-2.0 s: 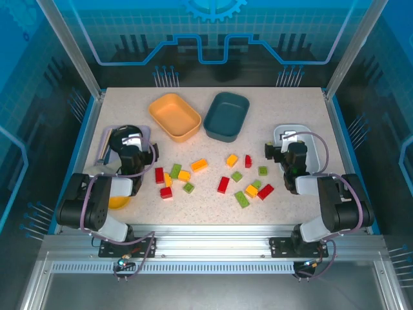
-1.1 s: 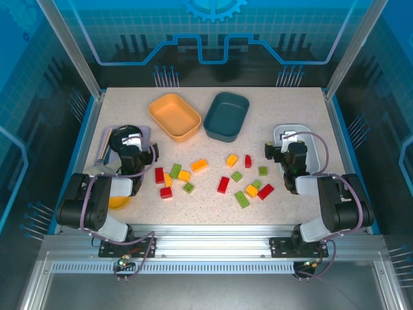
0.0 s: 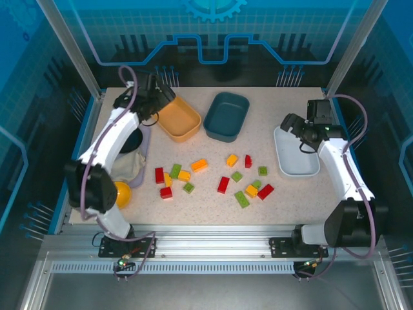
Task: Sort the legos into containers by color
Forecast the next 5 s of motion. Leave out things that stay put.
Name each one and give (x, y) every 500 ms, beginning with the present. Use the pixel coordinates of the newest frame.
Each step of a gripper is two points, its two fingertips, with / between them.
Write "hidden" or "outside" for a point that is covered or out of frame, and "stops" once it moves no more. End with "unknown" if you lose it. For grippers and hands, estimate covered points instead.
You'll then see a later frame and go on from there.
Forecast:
dark teal container: (226, 116) (226, 116) (226, 116) (225, 116) (217, 115) stops
white container: (296, 150) (296, 150) (288, 145) (269, 133) (254, 130) stops
square green lego: (263, 170) (263, 170) (263, 170) (263, 170) (263, 170) (263, 170) (261, 165) (257, 151) (254, 137) hidden hidden
robot's left gripper: (151, 109)/(168, 95) (181, 116)/(187, 111) (173, 141)/(177, 138) (161, 134)/(166, 131) (172, 134)/(182, 130) (188, 159)/(204, 154) (192, 166)/(208, 160) (191, 165)/(207, 160) (180, 163)/(197, 155) (148, 176)/(164, 166) (153, 175)/(165, 170)
robot's right gripper: (288, 125)/(309, 137) (287, 145)/(294, 149) (271, 132)/(277, 136) (251, 118)/(256, 122) (245, 117)/(253, 123) (262, 160)/(278, 165) (258, 173)/(270, 174) (264, 165)/(269, 166) (250, 131)/(257, 132) (236, 129)/(249, 130) (223, 150)/(234, 149)

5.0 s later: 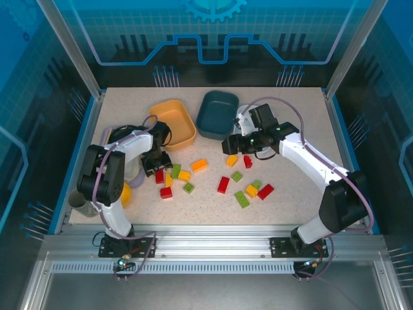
long red lego: (159, 175) (159, 172) (168, 120) (168, 129) (168, 133) stops
small yellow lego: (232, 160) (232, 160) (232, 160) (232, 160) (231, 160) (231, 160) (228, 160) (224, 160) (224, 160) (223, 153) (221, 141)
robot's left gripper: (153, 175)/(165, 170) (155, 171)/(161, 168) (163, 119)/(169, 116) (162, 128)/(173, 123) (170, 131)/(184, 123) (168, 159)/(183, 151) (166, 161)/(181, 153) (167, 157)/(182, 148) stops
robot's right gripper: (223, 149)/(234, 149) (221, 150)/(232, 150) (219, 138)/(230, 138) (229, 148)/(242, 148) (221, 164)/(238, 166) (223, 159)/(237, 163) (229, 157)/(233, 158) (219, 142)/(231, 143) (218, 160)/(234, 162) (222, 160)/(226, 161) (208, 119)/(214, 120)

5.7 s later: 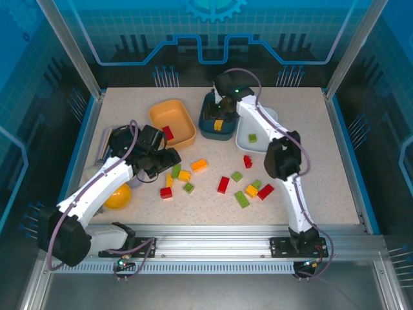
orange container: (173, 125) (173, 125) (173, 125) (173, 125) (173, 125) (173, 125) (173, 128) (173, 132) stops
long red lego: (168, 133) (168, 133) (168, 133) (168, 133) (168, 133) (168, 133) (168, 136) (168, 140) stops
small yellow lego: (218, 125) (218, 125) (218, 125) (218, 125) (218, 125) (218, 125) (219, 128) (220, 132) stops
square red lego: (166, 192) (166, 192) (165, 192) (167, 179) (172, 156) (178, 134) (179, 132) (180, 136) stops
robot's left gripper: (161, 169)/(176, 161) (157, 193)/(174, 185) (161, 197)/(170, 194) (162, 160)/(172, 155) (174, 125)/(182, 120) (173, 134)/(184, 127) (178, 146)/(185, 143) (170, 151)/(181, 148) (165, 149)/(179, 141) (155, 174)/(171, 164) (151, 178)/(166, 168)
robot's right gripper: (207, 118)/(218, 118) (206, 156)/(219, 152) (205, 166)/(216, 161) (217, 145)/(230, 144) (231, 122)/(245, 126) (229, 121)/(241, 124) (237, 130)/(241, 130) (235, 132)/(245, 131) (212, 147)/(228, 141) (191, 173)/(208, 161) (190, 168)/(206, 158)

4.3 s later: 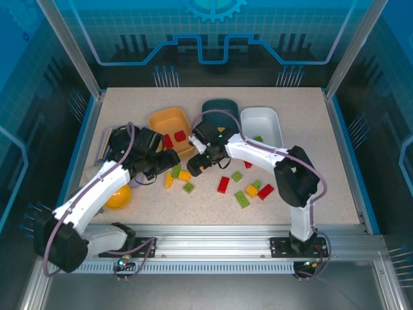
long yellow lego: (199, 165) (199, 165) (199, 166) (207, 148) (217, 125) stops
robot's left gripper: (159, 170)/(175, 161) (151, 177)/(167, 167) (151, 178)/(166, 168) (154, 177)/(169, 166) (166, 162)/(182, 153) (170, 161)/(185, 152) (171, 167)/(184, 163) (167, 167)/(181, 164) (159, 164)/(175, 159) (150, 160)/(166, 152) (155, 160)/(171, 152)
robot's right gripper: (194, 170)/(211, 158) (188, 167)/(206, 157) (193, 168)/(206, 161) (201, 165)/(214, 160) (213, 121)/(226, 120) (210, 120)/(225, 121) (207, 130)/(222, 127) (214, 155)/(228, 152) (197, 163)/(211, 159) (218, 174)/(233, 168) (231, 172)/(246, 172)

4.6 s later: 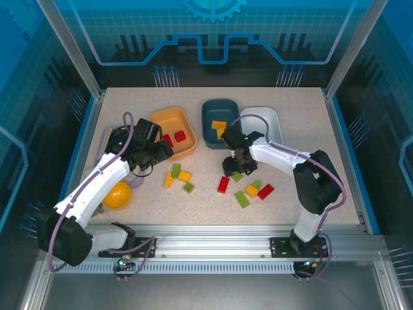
square green lego: (237, 176) (237, 176) (237, 176) (244, 161) (252, 146) (254, 137) (256, 129) hidden (256, 129) stops
narrow yellow lego: (169, 180) (169, 180) (169, 180) (169, 180) (169, 180) (169, 180) (169, 180) (169, 180) (169, 180) (168, 181) (187, 144)
robot's left gripper: (151, 161)/(167, 152) (157, 160)/(173, 152) (160, 160)/(176, 153) (162, 159)/(178, 151) (189, 139)/(201, 130) (200, 136)/(213, 127) (185, 151)/(198, 142) (168, 164)/(183, 156) (160, 181)/(174, 178) (165, 181)/(172, 180) (180, 144)/(186, 143)
robot's right gripper: (229, 173)/(245, 169) (233, 171)/(248, 173) (232, 173)/(243, 179) (235, 175)/(240, 178) (250, 143)/(255, 145) (253, 125)/(260, 127) (250, 113)/(265, 117) (238, 139)/(253, 138) (216, 174)/(228, 169) (215, 174)/(226, 170) (233, 143)/(246, 144)

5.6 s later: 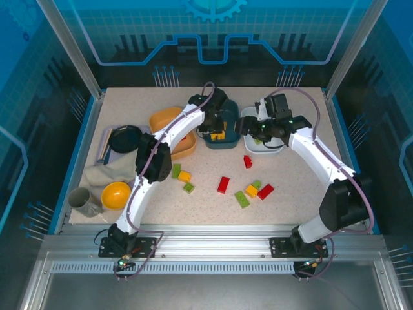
square green lego: (188, 187) (188, 187) (188, 187) (188, 187) (188, 187) hidden hidden hidden (262, 147) (260, 147) hidden
robot's left gripper: (211, 134)/(216, 133) (208, 133)/(222, 131) (204, 116)/(219, 112) (177, 169)/(191, 164) (143, 182)/(157, 174) (138, 185)/(152, 177) (149, 181)/(163, 174) (184, 164)/(198, 158) (177, 174)/(196, 163) (179, 181)/(190, 168) (182, 182)/(187, 175)
robot's right gripper: (237, 129)/(250, 133) (243, 135)/(257, 139) (251, 144)/(267, 146) (233, 177)/(247, 171) (191, 199)/(204, 185) (188, 192)/(194, 185) (201, 177)/(206, 173) (254, 143)/(260, 143) (256, 147)/(269, 147) (242, 140)/(256, 138) (243, 146)/(257, 144)

